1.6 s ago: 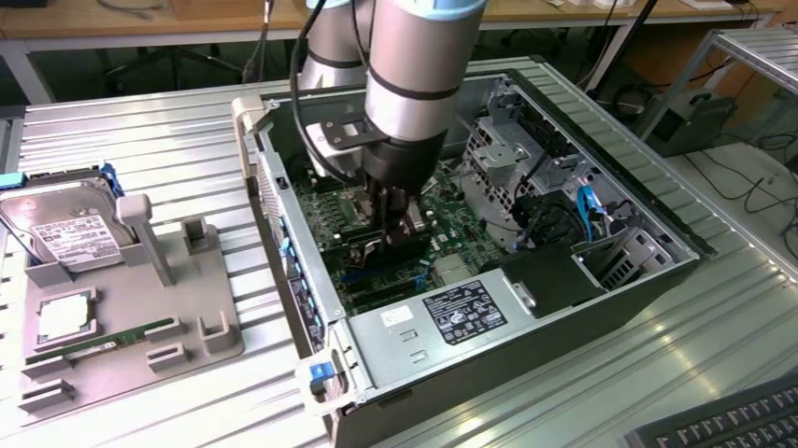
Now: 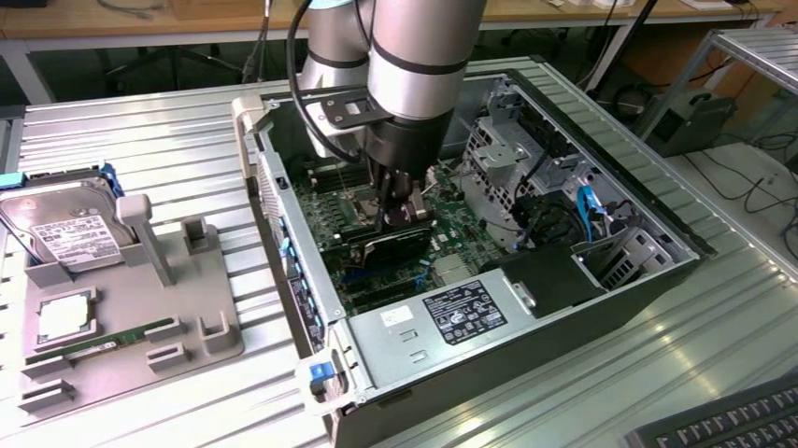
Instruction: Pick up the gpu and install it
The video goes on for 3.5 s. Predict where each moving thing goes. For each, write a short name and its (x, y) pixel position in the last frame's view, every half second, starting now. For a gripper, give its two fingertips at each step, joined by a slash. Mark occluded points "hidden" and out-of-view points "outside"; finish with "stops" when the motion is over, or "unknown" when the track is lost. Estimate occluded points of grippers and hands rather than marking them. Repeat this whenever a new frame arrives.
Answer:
gripper: (387, 227)/(387, 227) (387, 227)/(387, 227) (386, 229)/(386, 229) (384, 232)/(384, 233) (379, 234)/(380, 234) stops

